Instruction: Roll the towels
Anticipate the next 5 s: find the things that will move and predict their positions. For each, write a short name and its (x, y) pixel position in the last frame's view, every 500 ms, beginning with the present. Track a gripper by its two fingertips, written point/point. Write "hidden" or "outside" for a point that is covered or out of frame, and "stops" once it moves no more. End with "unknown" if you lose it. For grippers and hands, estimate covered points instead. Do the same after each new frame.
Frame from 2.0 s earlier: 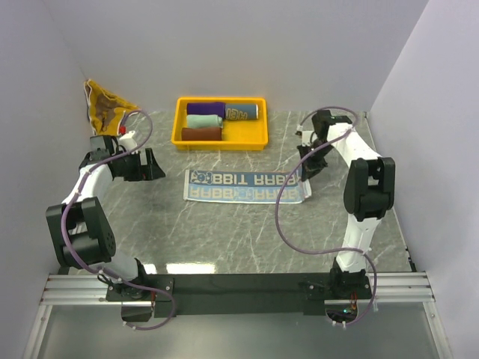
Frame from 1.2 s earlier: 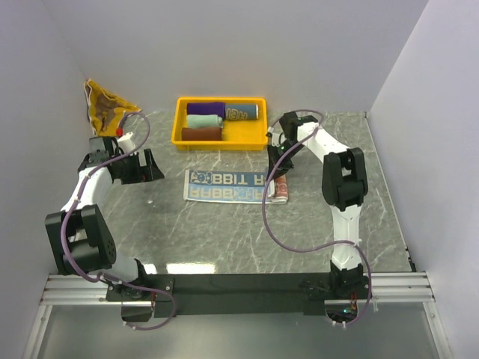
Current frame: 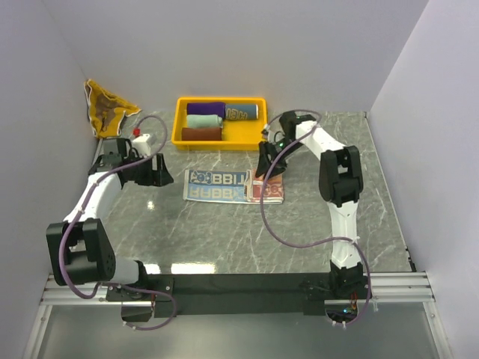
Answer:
blue and orange lettered towel: (234, 186) (233, 188) (231, 196) stops
robot's left gripper: (158, 178)/(173, 180) (192, 189)/(199, 190) (194, 188)/(201, 190) (205, 169)/(214, 173) (196, 178)/(209, 183) (188, 186)/(199, 188) (206, 180)/(214, 182) (209, 178)/(219, 181) (213, 174)/(221, 176) (205, 174)/(216, 180) (200, 206)/(205, 227)
robot's right gripper: (257, 177)/(264, 179) (277, 164)/(282, 164) (276, 198)/(277, 199) (271, 207)/(277, 208) (283, 201)/(290, 201) (271, 208)/(275, 209) (260, 228)/(260, 228) (261, 232)/(261, 232) (256, 239)/(256, 239) (261, 231)/(262, 231) (235, 212)/(237, 212)

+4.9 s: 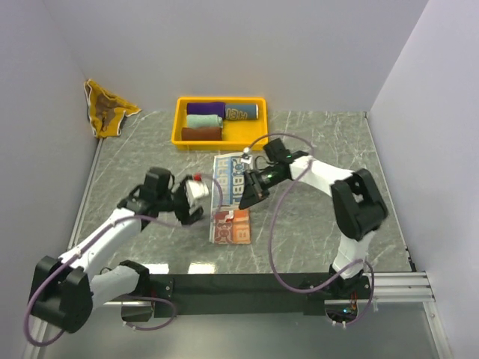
robot's left gripper: (198, 198)/(205, 218) (222, 224)/(219, 244) (223, 238)/(223, 241) (228, 243)/(228, 243) (228, 246)/(228, 246) (228, 226)/(228, 226) (229, 220)/(229, 220) (230, 218)/(230, 218) (230, 217)/(231, 217) (229, 216)/(230, 217) (224, 213)/(226, 214)
robot's right gripper: (239, 209)/(240, 209) (233, 222)/(234, 222) (233, 222)/(234, 223) (235, 222)/(237, 222) (235, 212)/(236, 212) (237, 220)/(238, 220) (240, 215)/(246, 215) (264, 199)/(267, 199) (251, 212)/(254, 206) (243, 216)/(246, 210) (242, 217)/(246, 211)

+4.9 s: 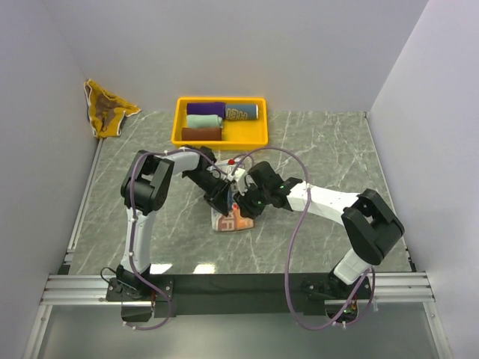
blue and orange lettered towel: (232, 196) (222, 192) (221, 192) (221, 193) (221, 193) (219, 193) (217, 192) (216, 192) (222, 196) stops
robot's left gripper: (226, 215)/(228, 215) (214, 209)/(216, 210) (215, 210)/(215, 210) (216, 211)/(217, 210) (203, 205)/(207, 207) (199, 203)/(203, 219) (211, 209)/(211, 226) (214, 221)/(214, 224) (224, 229)/(223, 230) (226, 227)/(226, 228) (225, 227)/(226, 227)
robot's right gripper: (241, 215)/(245, 210) (244, 220)/(249, 213) (240, 207)/(249, 203) (231, 210)/(236, 209) (232, 215)/(232, 215) (229, 211)/(229, 211) (223, 211)/(223, 211) (224, 211)/(224, 211) (283, 149)/(292, 148) (299, 155)/(317, 142) (256, 233)/(257, 213)

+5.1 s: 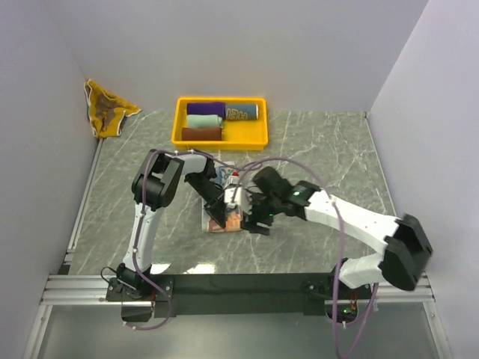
blue and orange lettered towel: (222, 197) (219, 199) (212, 203) (211, 204) (214, 208) (214, 208) (216, 208) stops
robot's left gripper: (225, 227)/(225, 227) (224, 229)/(224, 229) (215, 230)/(216, 230) (191, 202)/(193, 203) (165, 202)/(170, 209) (201, 221)/(200, 237) (210, 230)/(210, 233) (213, 233)/(213, 235) (217, 225)/(217, 226) stops
robot's right gripper: (250, 232)/(250, 212) (228, 234)/(227, 216) (218, 231)/(218, 231) (217, 237)/(217, 237) (219, 235)/(219, 235) (218, 233)/(218, 233) (218, 232)/(218, 232) (242, 182)/(248, 181) (268, 191)/(273, 186) (238, 230)/(240, 216) (224, 230)/(224, 224)

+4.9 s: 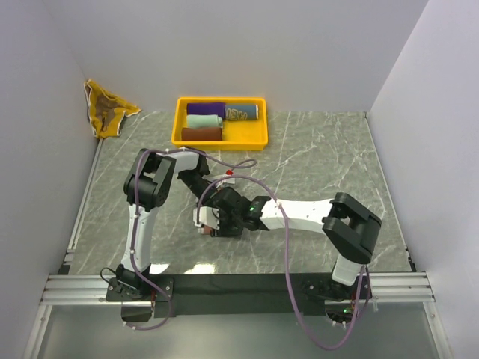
blue and orange lettered towel: (219, 205) (215, 206) (216, 216) (215, 218) (214, 220) (215, 218) (221, 215) stops
robot's left gripper: (217, 226)/(217, 226) (213, 225)/(214, 225) (179, 195)/(182, 198) (187, 219)/(189, 235) (206, 229)/(204, 245) (209, 234)/(209, 237) (215, 231)/(215, 232) (216, 225)/(217, 225) (217, 224)/(217, 224) (217, 224)/(217, 224) (213, 218)/(215, 219)
robot's right gripper: (226, 234)/(225, 223) (222, 230)/(222, 230) (223, 236)/(223, 236) (218, 237)/(218, 237) (218, 235)/(218, 235) (219, 234)/(219, 234) (244, 195)/(248, 195) (282, 196)/(285, 193) (239, 225)/(243, 209) (224, 231)/(225, 218) (223, 223)/(223, 223)

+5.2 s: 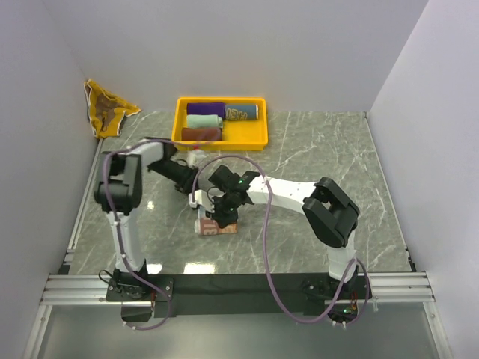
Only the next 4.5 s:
blue and orange lettered towel: (216, 218) (218, 222) (220, 224) (223, 225) (226, 226) (228, 224) (230, 222) (229, 222) (226, 222) (220, 219)
robot's left gripper: (200, 199)/(203, 201) (174, 185)/(181, 194) (209, 220)/(209, 236) (220, 227)/(220, 232) (222, 230)/(222, 230) (228, 226)/(228, 226) (228, 223)/(228, 223) (227, 222)/(227, 222) (225, 221)/(226, 221) (209, 210)/(212, 209)
robot's right gripper: (221, 227)/(221, 227) (222, 228)/(222, 228) (223, 229)/(223, 229) (227, 228)/(227, 228) (234, 205)/(237, 204) (284, 169)/(290, 164) (274, 209)/(281, 198) (233, 231)/(233, 216) (229, 227)/(228, 219) (221, 220)/(221, 220)

